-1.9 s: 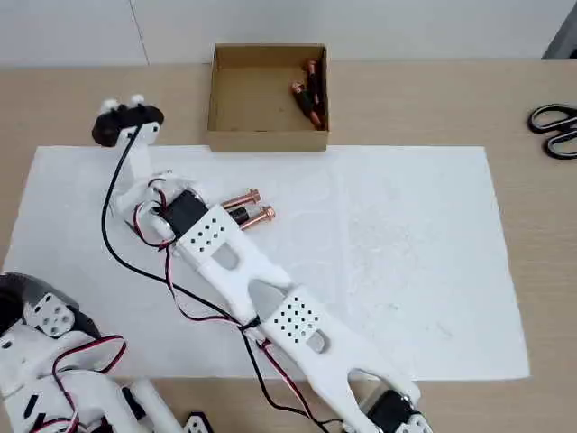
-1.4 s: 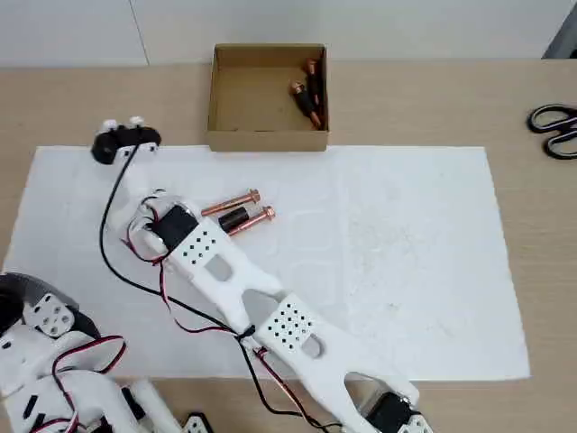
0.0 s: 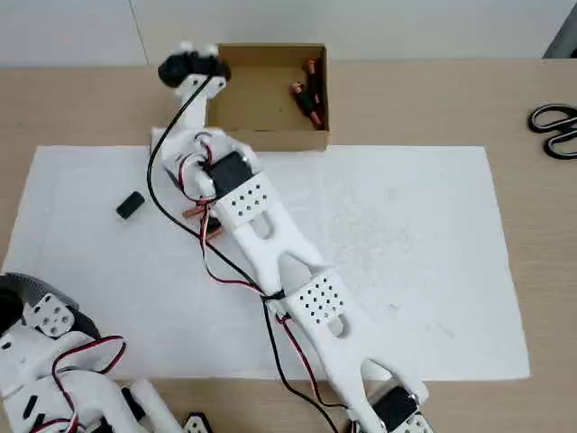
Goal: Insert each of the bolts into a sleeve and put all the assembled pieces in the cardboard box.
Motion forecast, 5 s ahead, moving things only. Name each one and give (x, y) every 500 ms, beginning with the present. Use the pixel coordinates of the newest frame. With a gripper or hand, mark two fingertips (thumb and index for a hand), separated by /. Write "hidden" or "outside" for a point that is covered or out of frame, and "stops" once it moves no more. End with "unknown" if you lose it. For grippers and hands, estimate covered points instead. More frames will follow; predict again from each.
black sleeve: (130, 205) (130, 205) hidden hidden hidden (130, 205) (130, 205) (131, 205) (133, 206) (136, 207) (135, 185)
left gripper: (0, 278)/(7, 274) (21, 221)/(32, 215) (71, 190)/(92, 189) (96, 186)/(123, 190) (91, 187)/(117, 193) (90, 187)/(114, 195) (93, 186)/(114, 196) (98, 187)/(119, 199) (108, 192)/(133, 206) (117, 198)/(146, 212) (123, 179)/(144, 186)
right gripper: (160, 153)/(185, 146) (233, 124)/(256, 127) (293, 69)/(318, 70) (349, 78)/(378, 73) (407, 139)/(440, 134) (419, 190)/(453, 184) (364, 225)/(392, 214) (330, 245)/(355, 233) (330, 245)/(355, 233) (330, 245)/(355, 233) (341, 244)/(367, 233)

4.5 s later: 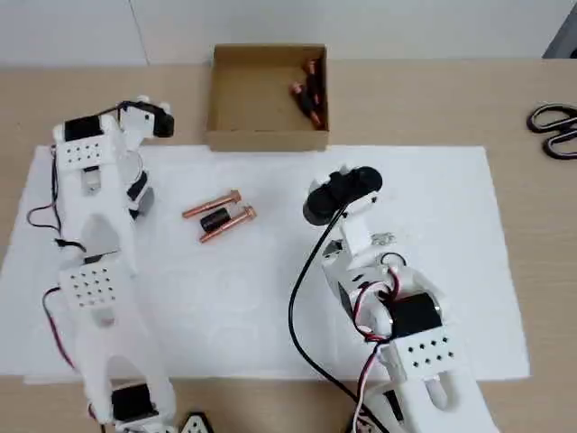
black sleeve: (136, 207) (135, 185) (200, 181) (268, 209) (299, 232) (301, 238) (302, 242) (302, 242) (302, 242) hidden hidden
left gripper: (117, 198)/(146, 212) (123, 179)/(144, 186) (189, 174)/(210, 184) (258, 201)/(279, 213) (289, 224)/(310, 238) (291, 228)/(313, 241) (288, 221)/(318, 235) (212, 135)/(240, 148) (97, 183)/(129, 185) stops
right gripper: (330, 245)/(355, 233) (341, 244)/(367, 233) (362, 241)/(389, 235) (393, 252)/(419, 250) (405, 256)/(432, 256) (405, 256)/(432, 256) (405, 256)/(432, 256) (384, 253)/(411, 250) (334, 236)/(364, 229) (296, 244)/(327, 237) (288, 239)/(318, 237)

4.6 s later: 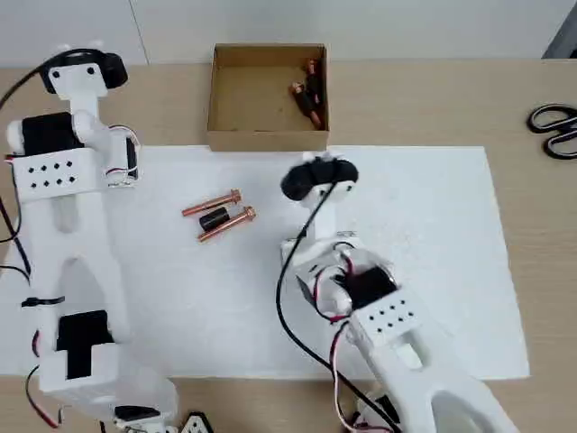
black sleeve: hidden hidden (302, 242) (302, 242) (302, 242) (294, 239) (322, 248) (368, 255) (415, 252) hidden hidden
left gripper: (99, 183)/(131, 183) (99, 183)/(131, 182) (99, 182)/(131, 182) (99, 182)/(131, 182) (99, 182)/(131, 182) (99, 182)/(131, 182) (99, 182)/(131, 182) (99, 182)/(131, 182) (106, 181)/(137, 182) (115, 180)/(147, 182) (115, 180)/(147, 182)
right gripper: (288, 245)/(319, 238) (288, 237)/(318, 237) (287, 229)/(316, 236) (283, 234)/(315, 246) (287, 237)/(315, 248) (283, 233)/(306, 245) (316, 217)/(341, 227) (334, 229)/(362, 237) (381, 253)/(408, 261) (444, 295)/(466, 308) (465, 309)/(485, 323)

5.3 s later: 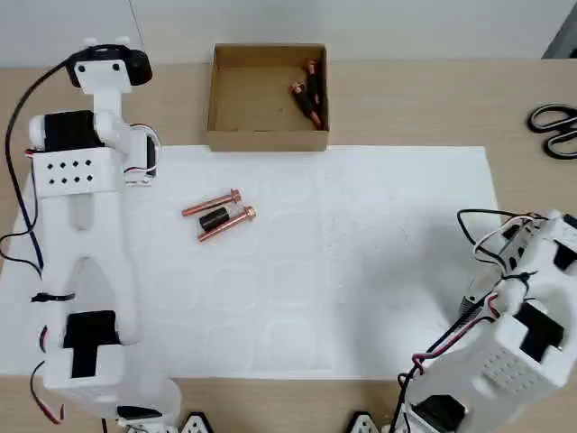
black sleeve: hidden (508, 289) (468, 308) (347, 277) (294, 262) (294, 262) (294, 262) hidden hidden hidden hidden
right gripper: (465, 309)/(485, 323) (442, 269)/(469, 278) (386, 208)/(417, 213) (376, 192)/(408, 196) (355, 186)/(386, 189) (308, 230)/(325, 212) (292, 259)/(299, 235) (290, 271)/(294, 246) (290, 272)/(294, 250) (289, 270)/(292, 252) (297, 256)/(302, 239)
human hand: outside outside (469, 325)/(469, 298) (364, 291)/(360, 254) outside outside outside outside outside outside outside

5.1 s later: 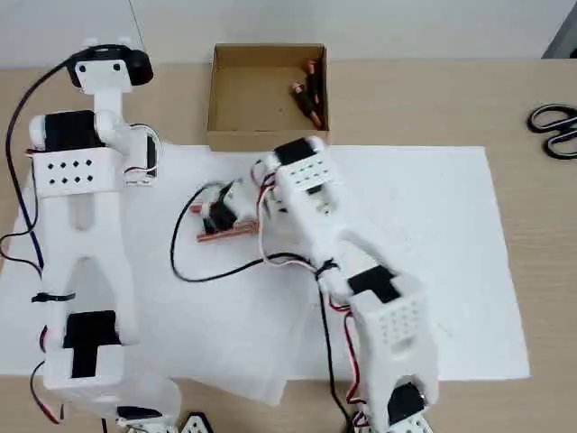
black sleeve: hidden (302, 191) (345, 183) (359, 242) hidden hidden hidden hidden hidden hidden hidden
left gripper: (115, 180)/(147, 182) (117, 179)/(150, 180) (137, 179)/(170, 183) (137, 180)/(170, 185) (153, 183)/(176, 202) (188, 170)/(198, 192) (194, 179)/(203, 202) (195, 183)/(205, 211) (204, 192)/(214, 220) (216, 202)/(227, 232) (229, 211)/(239, 245)
right gripper: (299, 253)/(305, 235) (299, 203)/(311, 184) (333, 196)/(358, 187) (345, 246)/(371, 237) (363, 215)/(386, 211) (359, 217)/(381, 214) (358, 220)/(381, 216) stops

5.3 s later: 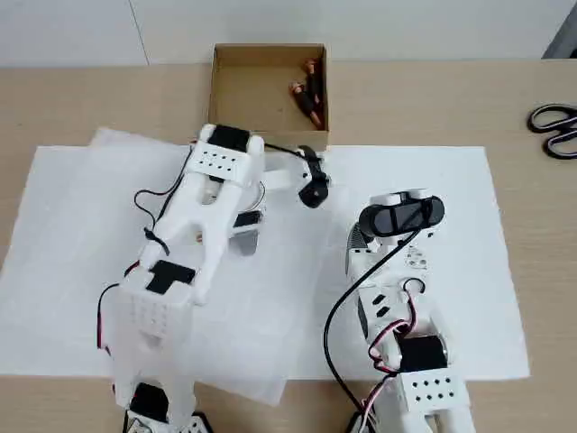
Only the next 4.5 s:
black sleeve: hidden hidden hidden hidden (310, 218) (285, 213) (281, 207) stops
copper bolt: (228, 233) (229, 237) hidden hidden (198, 200) (180, 179) (227, 182) (256, 191) (271, 199) (279, 206)
left gripper: (236, 217)/(247, 253) (240, 226)/(244, 242) (251, 207)/(256, 221) (238, 168)/(250, 178) (190, 174)/(207, 178) (154, 171)/(177, 163) (201, 178)/(228, 171) (238, 185)/(262, 187) (258, 192)/(280, 202) (267, 204)/(288, 213)
right gripper: (358, 225)/(380, 220) (358, 225)/(380, 220) (358, 225)/(380, 220) (323, 235)/(344, 226) (305, 228)/(326, 217) (275, 219)/(296, 206) (271, 213)/(292, 196) (272, 214)/(292, 197) stops

